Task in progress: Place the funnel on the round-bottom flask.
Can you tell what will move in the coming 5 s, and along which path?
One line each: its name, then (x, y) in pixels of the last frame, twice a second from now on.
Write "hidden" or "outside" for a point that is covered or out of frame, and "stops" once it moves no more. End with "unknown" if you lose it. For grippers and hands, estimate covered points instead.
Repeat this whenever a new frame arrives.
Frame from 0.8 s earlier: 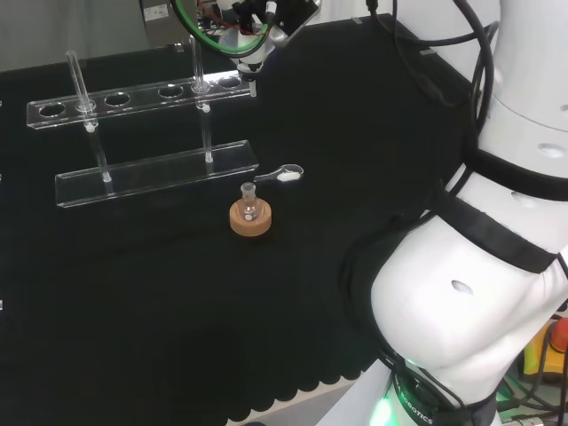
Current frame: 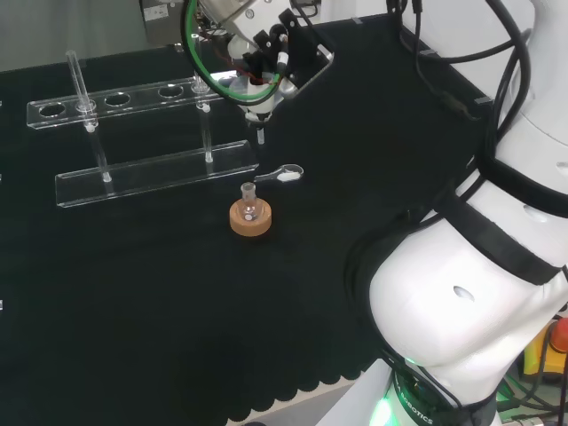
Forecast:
translucent plastic funnel: (257, 106) (249, 121) (242, 136) (238, 145) (240, 145) (241, 147) (242, 150) (243, 153) (244, 156) (245, 159) (246, 162)
robot's hand: (252, 100) (246, 120) (236, 136) (232, 141) (236, 142) (235, 143) (237, 147) (238, 151) (240, 153) (243, 157) (240, 160)

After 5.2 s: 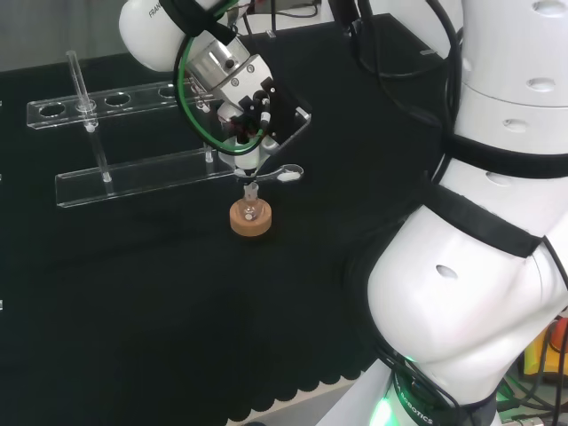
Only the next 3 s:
robot's hand: (240, 160) (239, 162) (240, 164) (235, 163) (234, 163) (231, 153) (233, 136)

